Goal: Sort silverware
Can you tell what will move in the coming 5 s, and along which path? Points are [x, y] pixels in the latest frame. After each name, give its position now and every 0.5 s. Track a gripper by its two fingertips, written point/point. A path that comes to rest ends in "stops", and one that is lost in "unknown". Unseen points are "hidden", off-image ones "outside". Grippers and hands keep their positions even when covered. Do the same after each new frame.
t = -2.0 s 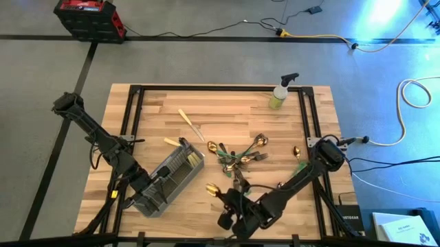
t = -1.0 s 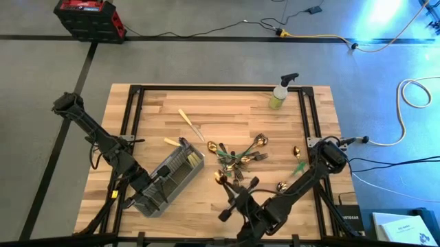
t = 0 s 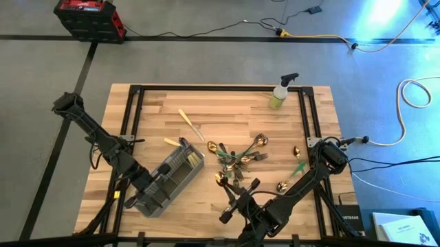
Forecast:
gold spoon with green handle: [229, 191] [228, 191] [210, 186] [193, 181] [183, 172] [181, 169] [181, 169] [181, 172] stops
robot's left gripper: [169, 201]/[163, 207] [170, 201]/[163, 207] [167, 199]/[161, 206] [153, 195]/[146, 201] stops
robot's right gripper: [223, 182]/[223, 182] [221, 181]/[221, 181] [200, 185]/[200, 185] [179, 183]/[179, 183] [171, 169]/[171, 169] [169, 167]/[169, 166] [169, 166]/[169, 166] [169, 172]/[169, 172] stops

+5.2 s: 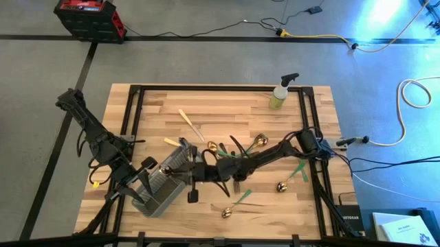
gold spoon with green handle: [179, 172] [176, 163] [177, 161] [177, 161] [177, 161] [177, 162] [177, 163] [177, 164] [178, 167] [178, 170] [179, 172]
robot's right gripper: [167, 172]/[167, 172] [166, 163]/[166, 163] [171, 159]/[171, 158] [172, 158]/[172, 158] [172, 159]/[172, 158] [172, 159]/[172, 158] [171, 161]/[173, 156] [170, 162]/[174, 155] [170, 163]/[174, 154] [169, 164]/[174, 154] [174, 169]/[179, 158]

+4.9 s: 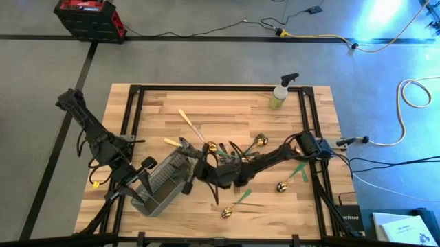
robot's right gripper: [172, 164]/[177, 153] [181, 191]/[185, 179] [211, 225]/[208, 214] [231, 216]/[227, 206] [234, 213]/[231, 205] [235, 212]/[232, 206] [235, 212]/[233, 206] [233, 210]/[233, 210] stops

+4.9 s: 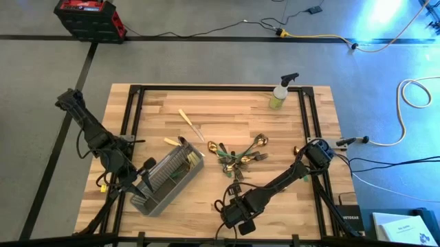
gold spoon with green handle: hidden [225, 207] [205, 209] [176, 206] [165, 188] [164, 184] [163, 183] [163, 185] [162, 187] stops
robot's right gripper: [236, 213]/[235, 209] [235, 210]/[235, 210] [204, 212]/[204, 211] [164, 208]/[164, 208] [159, 185]/[159, 185] [158, 182]/[158, 182] [158, 181]/[158, 181] [159, 183]/[159, 183] [159, 185]/[159, 185] [159, 188]/[159, 182] [161, 187]/[161, 182]

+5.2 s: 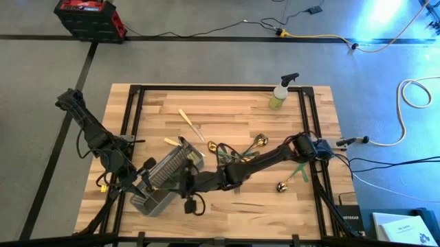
robot's right gripper: [168, 189]/[168, 184] [202, 189]/[202, 184] [214, 160]/[215, 156] [216, 159]/[217, 155] [218, 157]/[218, 156] [219, 157]/[219, 157] [216, 158]/[216, 158] [214, 160]/[217, 154] [217, 156]/[219, 151] [217, 155]/[217, 155] [215, 152]/[215, 152]

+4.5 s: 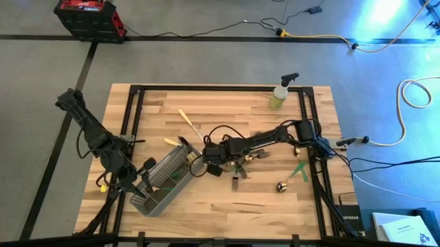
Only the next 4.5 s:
gold spoon with green handle: hidden hidden [220, 143] [213, 155] [202, 173] [199, 179] [196, 185] [196, 196] [196, 210] [197, 217]
robot's left gripper: [153, 192]/[147, 197] [153, 192]/[147, 197] [153, 192]/[147, 197] [153, 192]/[147, 197] [153, 192]/[147, 197] [153, 193]/[147, 197] [149, 196]/[142, 202] [163, 189]/[157, 197] [177, 189]/[172, 197] [171, 193]/[172, 200]
robot's right gripper: [217, 155]/[217, 155] [215, 152]/[215, 152] [219, 143]/[219, 143] [210, 153]/[210, 153] [195, 173]/[195, 173] [186, 187]/[186, 187] [186, 187]/[186, 187] [184, 199]/[184, 199] [186, 215]/[186, 215] [188, 222]/[188, 222]

